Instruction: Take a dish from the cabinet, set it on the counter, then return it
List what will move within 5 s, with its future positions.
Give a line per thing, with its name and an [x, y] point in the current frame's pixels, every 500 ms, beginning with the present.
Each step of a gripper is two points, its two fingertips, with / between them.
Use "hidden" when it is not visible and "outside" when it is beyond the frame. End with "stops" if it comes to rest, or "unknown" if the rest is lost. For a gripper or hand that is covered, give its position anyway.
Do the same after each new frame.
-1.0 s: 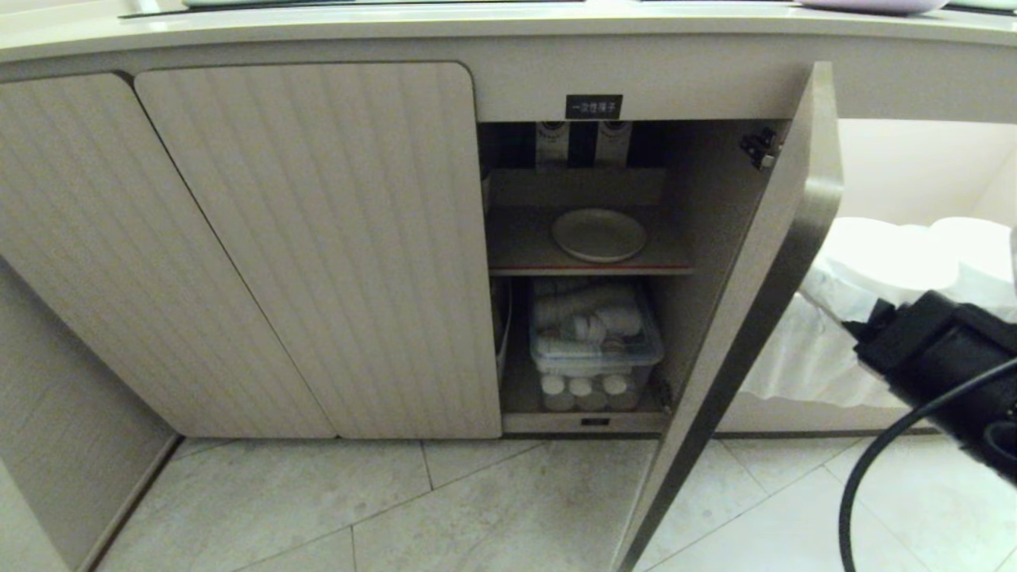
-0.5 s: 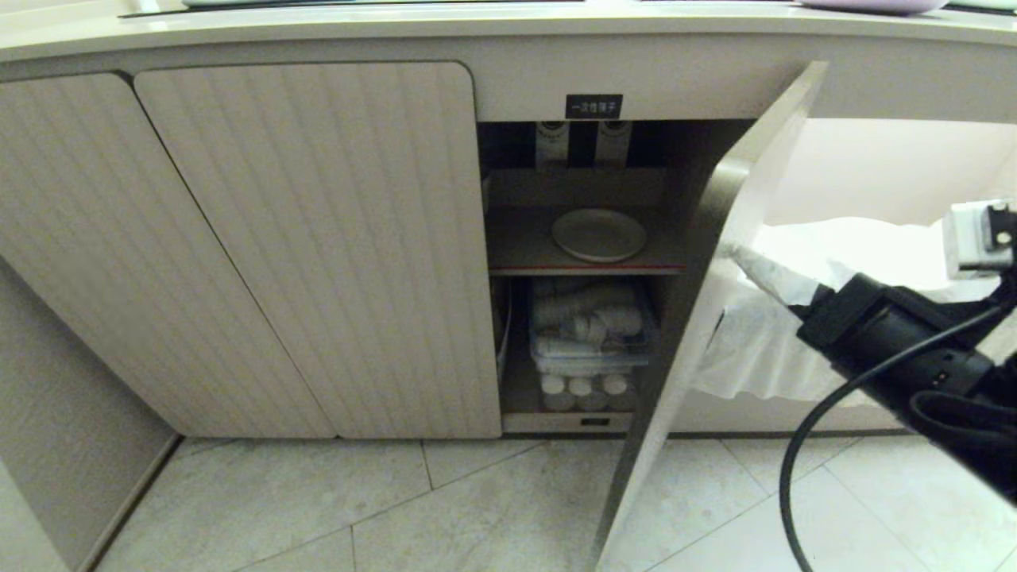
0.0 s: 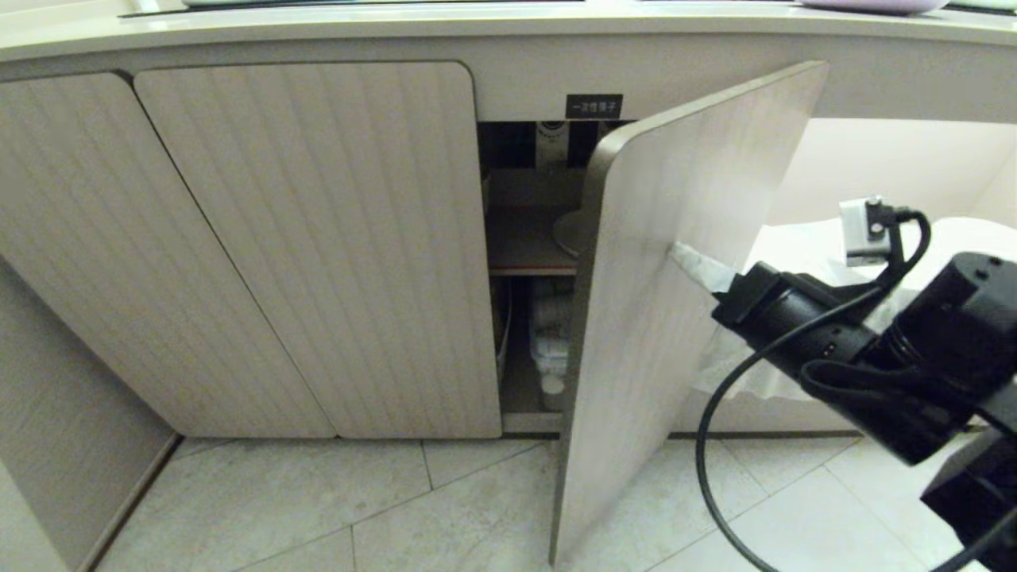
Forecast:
ribbed beige cabinet door: [664, 286] [641, 267] [632, 252] [628, 243] [627, 237] [626, 232] stops
robot's right gripper: [674, 259]/[675, 260] [626, 234]/[628, 235] [605, 216]/[606, 216] [602, 201]/[603, 201] [615, 201]/[617, 202] [618, 208]/[620, 208] [623, 221]/[625, 222] [644, 246]/[646, 246] [707, 283]/[709, 283] [844, 351]/[847, 351] [991, 415]/[995, 415]

